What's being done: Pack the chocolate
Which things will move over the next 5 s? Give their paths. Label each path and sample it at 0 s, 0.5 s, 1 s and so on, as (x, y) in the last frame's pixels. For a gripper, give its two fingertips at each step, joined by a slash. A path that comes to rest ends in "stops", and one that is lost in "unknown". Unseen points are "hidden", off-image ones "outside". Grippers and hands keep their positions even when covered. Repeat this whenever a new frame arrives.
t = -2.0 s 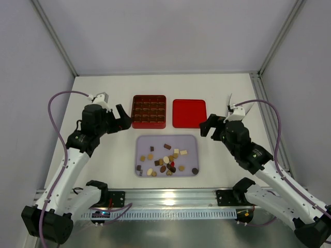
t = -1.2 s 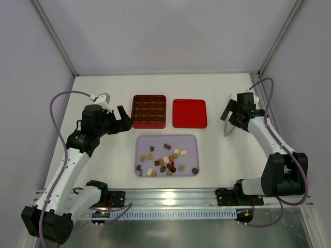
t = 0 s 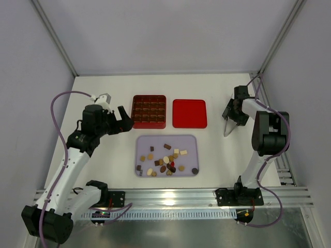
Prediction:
metal tongs: (236, 114) (232, 110) (223, 109) (208, 112) (193, 130) (186, 141) (182, 148) (182, 149) (182, 149) (181, 144) (160, 112)
brown rectangular chocolate: (167, 146) (167, 146) (167, 146) (167, 146) (167, 146) (167, 146) (167, 146) (167, 146) (168, 146) (167, 140) (148, 106)
robot's right gripper: (226, 120)/(238, 125) (228, 118)/(235, 121) (219, 113)/(226, 115) (204, 115)/(210, 116) (191, 134)/(197, 133) (185, 150)/(190, 147) (182, 153)/(188, 150) (182, 153)/(187, 150) (182, 154)/(187, 150) (181, 148)/(184, 146) (164, 119)/(167, 117)

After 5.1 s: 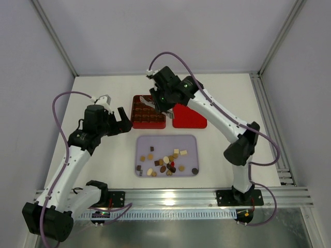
metal tongs: (157, 106) (153, 99) (149, 102) (148, 104) (148, 104) (148, 103) (158, 103) (162, 150) (162, 155) stops
brown rectangular chocolate: (144, 99) (142, 93) (139, 96) (138, 99) stops
robot's right gripper: (158, 111)/(161, 109) (154, 103)/(157, 102) (148, 107)/(152, 105) (148, 110)/(151, 108) (147, 110)/(153, 108) (148, 108)/(153, 106) (157, 106)/(163, 104) (163, 156)/(168, 153) (163, 159)/(169, 156) stops

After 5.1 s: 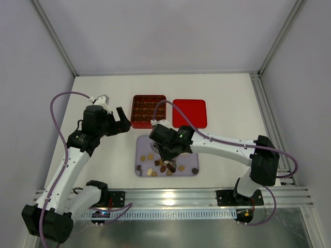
metal tongs: (163, 154) (161, 140) (158, 122) (156, 105) (156, 107) (155, 107) (158, 111) (164, 139) (161, 159) (160, 162) (159, 162)
small dark chocolate: (154, 146) (151, 131) (149, 114) (146, 96) (148, 99) stops
robot's right gripper: (163, 158)/(167, 156) (166, 155)/(169, 153) (165, 124)/(168, 123) (156, 109)/(159, 108) (155, 111)/(158, 109) (153, 111)/(159, 108) (156, 111)/(162, 109) (164, 146)/(169, 142) (162, 164)/(167, 158) (161, 166)/(166, 160) (160, 165)/(164, 160)

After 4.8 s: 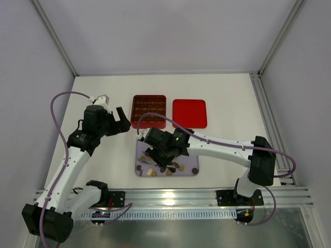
metal tongs: (160, 162) (159, 161) (159, 155) (163, 124) (165, 101) (164, 102) (164, 103) (164, 104) (167, 109) (171, 132) (167, 155)
square caramel chocolate: (143, 159) (144, 156) (145, 150) (148, 115) (156, 94) (155, 96) (156, 98) (154, 100) stops
robot's right gripper: (160, 166)/(165, 160) (160, 165)/(164, 161) (162, 157)/(165, 154) (165, 129)/(168, 127) (165, 105)/(169, 104) (163, 106)/(167, 105) (163, 108)/(167, 107) (162, 110)/(167, 108) (166, 105)/(172, 103) (170, 144)/(175, 140) (168, 161)/(173, 155)

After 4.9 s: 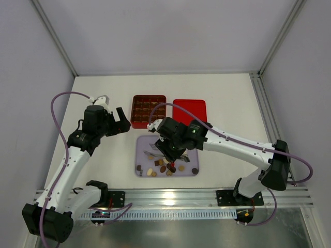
metal tongs: (167, 154) (166, 157) (166, 158) (167, 159) (167, 156) (167, 152) (167, 150) (166, 144) (167, 131) (168, 116) (170, 102)
rounded caramel chocolate: (151, 156) (151, 156) (151, 156) (151, 155) (153, 151) (154, 148) (154, 147) (153, 140) (155, 126) (158, 112) (161, 97)
robot's right gripper: (168, 159)/(173, 153) (168, 162)/(173, 156) (168, 163)/(173, 157) (169, 163)/(172, 158) (169, 160)/(173, 156) (169, 156)/(173, 152) (168, 155)/(172, 151) (167, 150)/(171, 147) (169, 125)/(173, 123) (169, 108)/(174, 107) (170, 106)/(174, 105)

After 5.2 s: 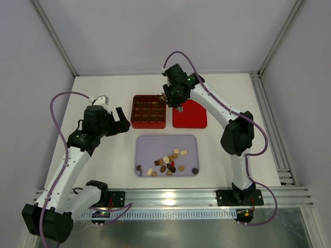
metal tongs: (170, 102) (170, 102) (180, 115) (184, 148) (186, 160) (187, 163) (184, 158) (174, 133) (157, 112) (149, 110) (147, 110)
small oval caramel chocolate: (171, 158) (171, 158) (171, 158) (171, 158) (171, 158) (172, 157) (170, 151) (161, 125) (146, 105) (138, 103) (138, 105)
robot's right gripper: (169, 107)/(174, 105) (169, 106)/(175, 105) (181, 117)/(187, 115) (186, 157)/(191, 153) (186, 166)/(191, 163) (187, 168)/(192, 165) (185, 163)/(189, 161) (179, 146)/(183, 143) (158, 116)/(161, 114) (149, 115)/(153, 113) (148, 116)/(152, 114)

